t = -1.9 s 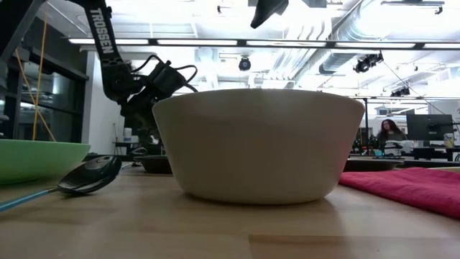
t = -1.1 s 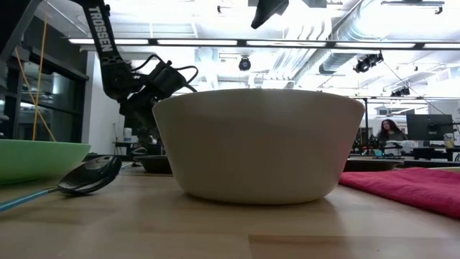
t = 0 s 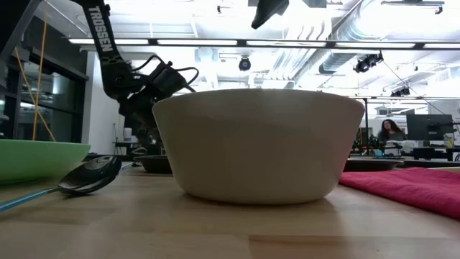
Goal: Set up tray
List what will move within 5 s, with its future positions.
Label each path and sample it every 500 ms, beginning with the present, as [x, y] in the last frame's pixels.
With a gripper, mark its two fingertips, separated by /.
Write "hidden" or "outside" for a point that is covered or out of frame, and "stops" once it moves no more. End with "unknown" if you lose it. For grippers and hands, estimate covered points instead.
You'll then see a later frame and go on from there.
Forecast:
robot's left gripper: [182, 150]/[186, 150] [179, 150]/[190, 151] [175, 143]/[187, 145] [169, 141]/[180, 144] [159, 113]/[169, 113] [144, 84]/[153, 84] [131, 71]/[139, 72] [127, 75]/[136, 76] [125, 76]/[134, 77] [123, 78]/[132, 79] [121, 80]/[130, 82]
robot's right gripper: [255, 23]/[255, 24] [255, 23]/[255, 24] [255, 25]/[255, 25] [255, 25]/[255, 25] [258, 67]/[258, 67] [233, 65]/[233, 66] [221, 68]/[222, 68] [222, 90]/[222, 90] [225, 112]/[226, 112] [225, 117]/[229, 119] [229, 133]/[234, 135]

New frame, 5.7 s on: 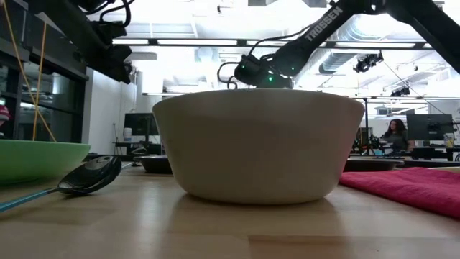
robot's left gripper: [121, 79]/[129, 81] [120, 79]/[128, 81] [120, 79]/[128, 81] [120, 79]/[128, 81] [120, 79]/[128, 81] [120, 79]/[128, 81] [120, 79]/[128, 81] [120, 79]/[128, 81] [125, 81]/[133, 82] [129, 85]/[136, 83] [126, 92]/[132, 83]
robot's right gripper: [224, 140]/[229, 143] [221, 139]/[226, 142] [220, 139]/[225, 142] [215, 137]/[220, 141] [214, 137]/[219, 141] [212, 135]/[217, 139] [214, 137]/[218, 141] [221, 146]/[226, 149] [237, 122]/[241, 127] [241, 76]/[243, 83] [243, 53]/[243, 62]

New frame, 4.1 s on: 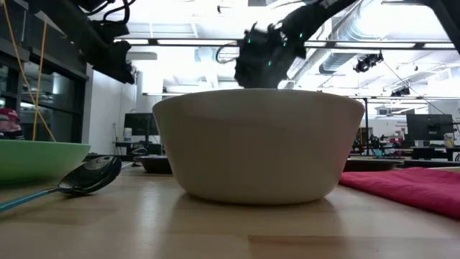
robot's left gripper: [127, 81]/[134, 82] [129, 87]/[135, 84] [126, 91]/[132, 82] [124, 85]/[128, 71] [104, 88]/[108, 74] [103, 88]/[107, 73] [103, 88]/[107, 74] [103, 88]/[107, 74] [103, 89]/[107, 74] [70, 104]/[73, 92] [46, 116]/[48, 108]
robot's right gripper: [239, 114]/[243, 118] [241, 70]/[243, 77] [245, 47]/[244, 56] [280, 7]/[278, 16] outside outside outside outside outside/[367, 4] [368, 3]/[362, 14] outside/[364, 10]

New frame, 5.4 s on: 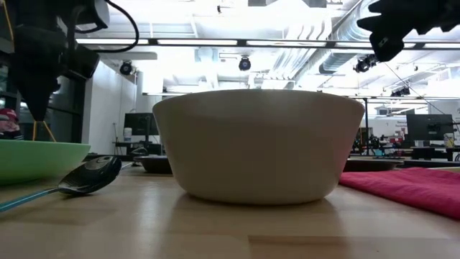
green bowl: [13, 161] [13, 161] [13, 161] [13, 161] [13, 161] [13, 161] [12, 160] [10, 157] [20, 126] [49, 54] [107, 20]
robot's left gripper: [42, 121]/[43, 114] [54, 133]/[50, 132] [58, 140]/[48, 139] [57, 140]/[46, 139] [56, 145]/[43, 143] [46, 158]/[32, 157] [39, 157]/[38, 157] [24, 155]/[24, 155] [17, 115]/[17, 115] [47, 75]/[47, 75] [102, 50]/[102, 49]
robot's right gripper: [369, 7]/[361, 18] [371, 1]/[362, 13] [370, 11]/[361, 23] [374, 15]/[364, 26] stops

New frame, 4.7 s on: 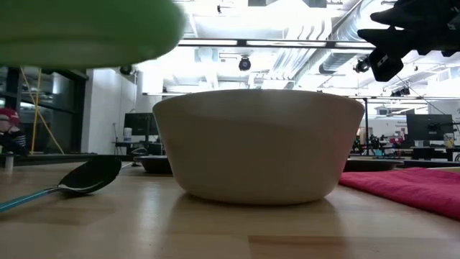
green bowl: [61, 25] [138, 16] [191, 34] [233, 55] [258, 74] [270, 85] [274, 93] [275, 98] hidden hidden hidden
robot's left gripper: [74, 59]/[74, 59] [117, 55]/[117, 54] [154, 64]/[154, 64] [179, 80]/[179, 80] [202, 91]/[202, 90] [213, 101]/[214, 101] [210, 107]/[210, 106] [219, 121]/[219, 121] [211, 132]/[211, 132] [210, 132]/[210, 132] [209, 141]/[209, 141]
robot's right gripper: [372, 16]/[363, 28] [375, 16]/[365, 28] [358, 32]/[352, 43] [376, 3]/[367, 14] outside/[378, 9] [378, 8]/[370, 18] [377, 5]/[370, 16] [378, 1]/[370, 12] [375, 4]/[368, 15] stops

